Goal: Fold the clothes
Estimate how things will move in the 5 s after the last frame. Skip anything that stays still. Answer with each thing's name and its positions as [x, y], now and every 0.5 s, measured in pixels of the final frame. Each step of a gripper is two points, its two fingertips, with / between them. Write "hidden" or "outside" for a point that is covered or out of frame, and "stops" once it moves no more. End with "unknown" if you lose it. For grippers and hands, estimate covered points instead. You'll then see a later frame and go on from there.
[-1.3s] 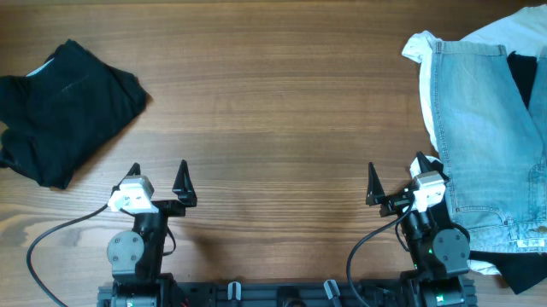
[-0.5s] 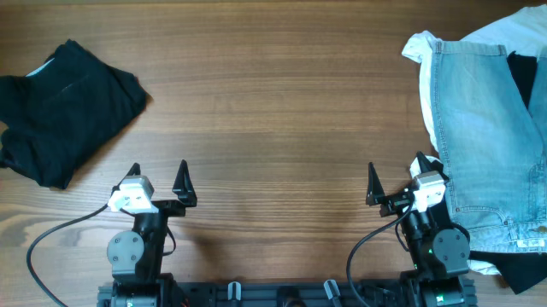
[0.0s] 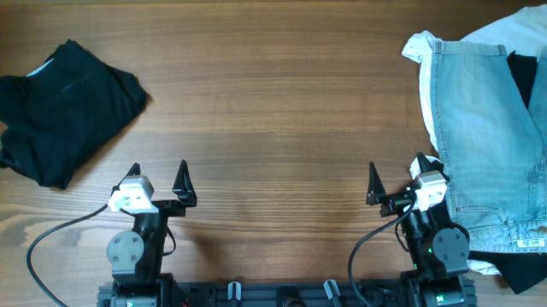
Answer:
light blue denim shorts: [494, 147] [493, 146] [493, 146] [492, 145] [473, 141] [439, 135] [364, 124] [356, 127] [349, 130] [219, 118] [197, 118]
black t-shirt with white logo: [500, 188] [497, 187] [494, 186] [491, 186] [480, 183] [463, 180] [435, 175] [428, 176] [421, 177] [410, 175] [410, 175]
white garment: [487, 124] [487, 124] [487, 124] [487, 124] [479, 123] [463, 122] [429, 121] [427, 121] [426, 121] [411, 121] [410, 121]
robot's left gripper: [139, 164]/[182, 162] [141, 152]/[184, 145] [142, 148]/[185, 140] [142, 149]/[185, 140] [142, 149]/[185, 140] [142, 148]/[185, 139] [159, 144]/[199, 139] [240, 173]/[268, 164] [244, 168]/[244, 168] [102, 119]/[131, 91] [182, 159]/[217, 143]
robot's right gripper: [371, 164]/[418, 155] [377, 141]/[423, 138] [434, 155]/[469, 171] [452, 156]/[473, 167] [456, 159]/[457, 160] [351, 111]/[352, 111] [280, 105]/[317, 102] [375, 116]/[412, 132] [378, 123]/[417, 138] [393, 126]/[414, 134] [352, 103]/[359, 103]

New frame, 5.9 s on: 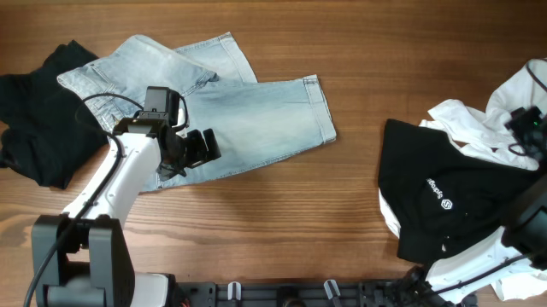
light blue denim shorts: [197, 118] [197, 118] [237, 139] [237, 139] [237, 139] [264, 131] [280, 126] [280, 126] [278, 129] [274, 134] [273, 129]
robot's left gripper: [183, 168]/[219, 153] [183, 171]/[219, 156] [182, 171]/[218, 156] [183, 166]/[218, 152] [183, 166]/[218, 151] [183, 166]/[218, 151] [181, 167]/[217, 153] [161, 185]/[193, 160] [175, 183]/[181, 176] [178, 200]/[178, 199] [168, 185]/[168, 184]
robot's right gripper: [519, 125]/[531, 141] [324, 112]/[347, 110] [356, 179]/[358, 179] [308, 90]/[340, 88] [270, 102]/[295, 99] [292, 96]/[293, 96] [378, 91]/[410, 105] [377, 136]/[410, 163] [369, 183]/[393, 218] [367, 203]/[377, 222] [379, 184]/[379, 185]

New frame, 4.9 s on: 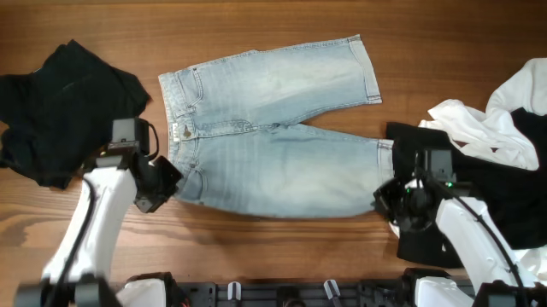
light blue denim shorts: [273, 133] [272, 113] [269, 115] [269, 113] [259, 106] [253, 106] [257, 108] [260, 116] [245, 129] [267, 129] [294, 132]
robot's left gripper: [173, 192]/[173, 192] [154, 162]/[155, 162] [163, 135]/[163, 134] [161, 123]/[161, 122] [153, 112]/[155, 109] [139, 140]/[149, 119] [156, 145]/[174, 124] [174, 152]/[175, 151] [157, 122]/[158, 121] [218, 105]/[219, 104] [303, 108]/[317, 107]
robot's right gripper: [374, 203]/[375, 204] [402, 118]/[403, 119] [371, 96]/[372, 97] [362, 73]/[368, 76] [329, 44]/[339, 49] [338, 88]/[353, 93] [335, 93]/[354, 98] [293, 110]/[295, 110] [233, 162]/[233, 161] [337, 115]/[340, 115] [341, 129]/[347, 130]

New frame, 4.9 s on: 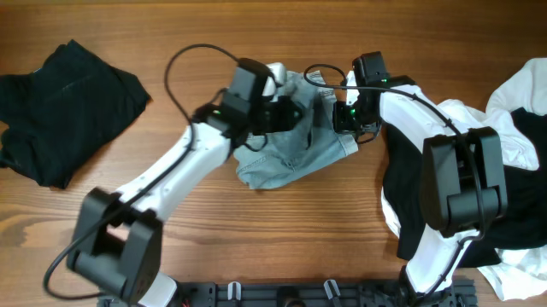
light blue denim shorts: [294, 133] [294, 130] [301, 130] [165, 101] [68, 88] [62, 101] stops
robot's left gripper: [298, 112]/[306, 112] [235, 101]/[257, 90] [257, 120]/[264, 117] [155, 58]/[155, 58] [13, 118]/[24, 88] [32, 96]/[66, 63] [104, 135]/[145, 114] [93, 163]/[141, 144] stops
robot's right gripper: [338, 126]/[342, 126] [391, 85]/[406, 89] [384, 90]/[399, 94] [384, 92]/[399, 95] [382, 92]/[400, 96] [368, 77]/[401, 80] [386, 75]/[433, 77] [397, 132]/[448, 131] [392, 119]/[443, 116] [389, 157]/[442, 148] [381, 161]/[429, 154]

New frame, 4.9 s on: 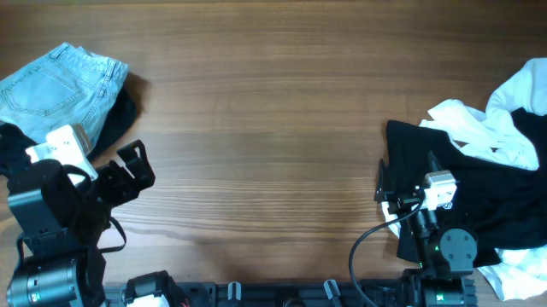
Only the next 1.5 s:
robot's left gripper: [93, 164]/[141, 144] [93, 164]/[141, 144] [115, 166]/[163, 157] [135, 161]/[178, 158]

